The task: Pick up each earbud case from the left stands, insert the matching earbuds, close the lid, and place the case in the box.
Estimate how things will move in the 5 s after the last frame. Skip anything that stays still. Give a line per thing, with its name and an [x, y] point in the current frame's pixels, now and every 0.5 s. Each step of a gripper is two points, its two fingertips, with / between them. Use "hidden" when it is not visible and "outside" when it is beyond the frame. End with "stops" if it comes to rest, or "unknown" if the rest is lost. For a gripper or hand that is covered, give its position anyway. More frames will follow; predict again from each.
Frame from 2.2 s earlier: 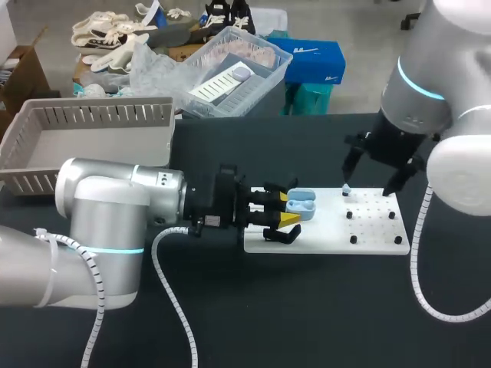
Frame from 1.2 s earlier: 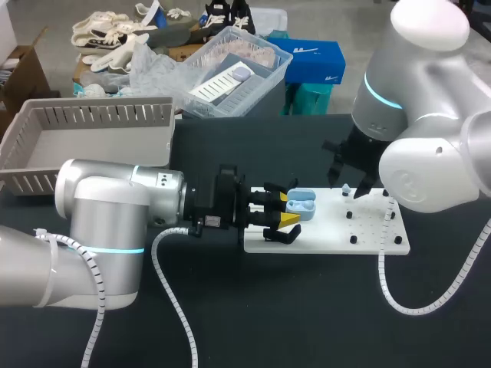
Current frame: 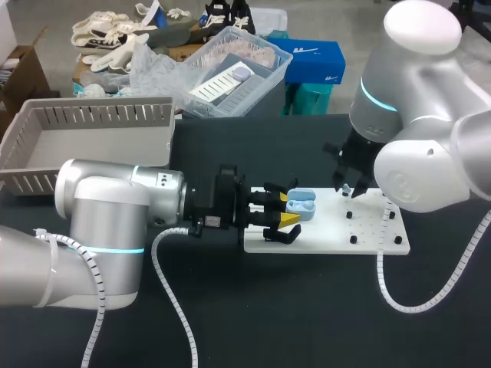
light blue earbud: [346, 189] [346, 189] [347, 186] [351, 173] [337, 173] [308, 190] [305, 190] [298, 189] [297, 189] [300, 196] [299, 198]
robot's right gripper: [341, 190]/[354, 195] [344, 191]/[351, 193] [345, 187]/[352, 190] [349, 175]/[356, 178] [334, 175]/[342, 177] [305, 191]/[313, 193] [299, 193]/[307, 194] [295, 189]/[303, 189] [294, 190]/[302, 190] [297, 195]/[304, 195] [294, 199]/[302, 198]

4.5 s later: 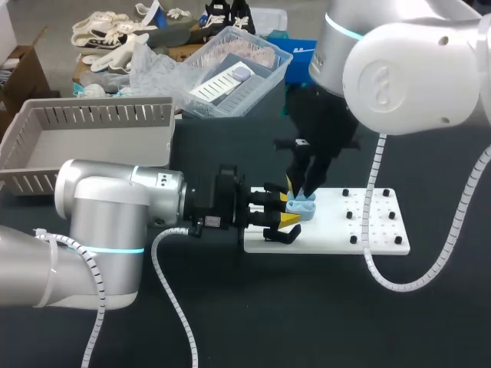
robot's right gripper: [297, 195]/[304, 195] [294, 199]/[302, 198] [294, 200]/[302, 200] [294, 201]/[302, 200] [293, 200]/[301, 200] [293, 203]/[301, 202] [283, 202]/[306, 201] [285, 199]/[315, 199] [300, 211]/[333, 212] [303, 214]/[346, 218] [303, 216]/[347, 220]

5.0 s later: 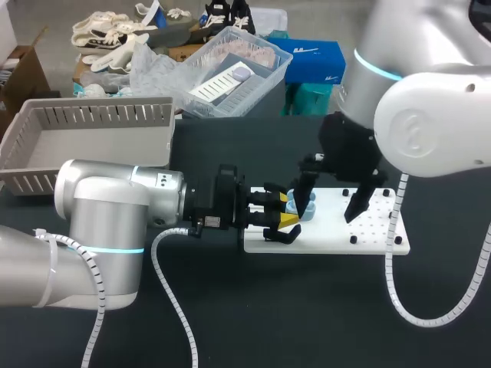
robot's right gripper: [303, 216]/[347, 220] [294, 213]/[338, 215] [293, 215]/[341, 218] [304, 218]/[353, 223] [310, 217]/[359, 223] [306, 212]/[353, 216] [304, 201]/[352, 207] [317, 175]/[363, 190] [323, 176]/[367, 193] [312, 184]/[356, 200] [309, 190]/[354, 205]

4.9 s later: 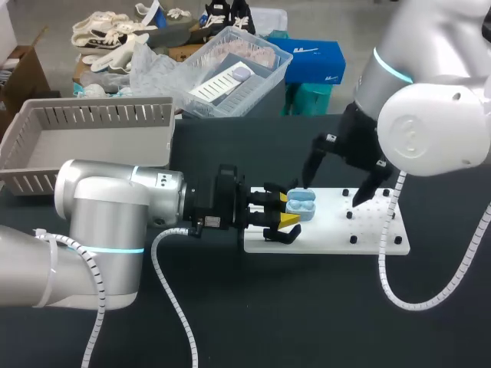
light blue earbud case: [301, 205] [301, 207] [281, 191] [261, 176] [231, 160] [175, 151] [145, 139] [140, 143] [144, 158] [144, 158] hidden
robot's left gripper: [298, 206]/[298, 217] [298, 206]/[298, 217] [298, 206]/[298, 217] [272, 177]/[274, 188] [226, 159]/[230, 168] [164, 153]/[170, 161] [137, 140]/[144, 146] [135, 135]/[142, 140] [145, 120]/[165, 140] [180, 135]/[198, 161] [211, 157]/[229, 184]
robot's right gripper: [309, 189]/[354, 204] [307, 194]/[353, 208] [312, 185]/[358, 201] [333, 205]/[383, 210] [338, 207]/[388, 209] [343, 209]/[393, 212] stops

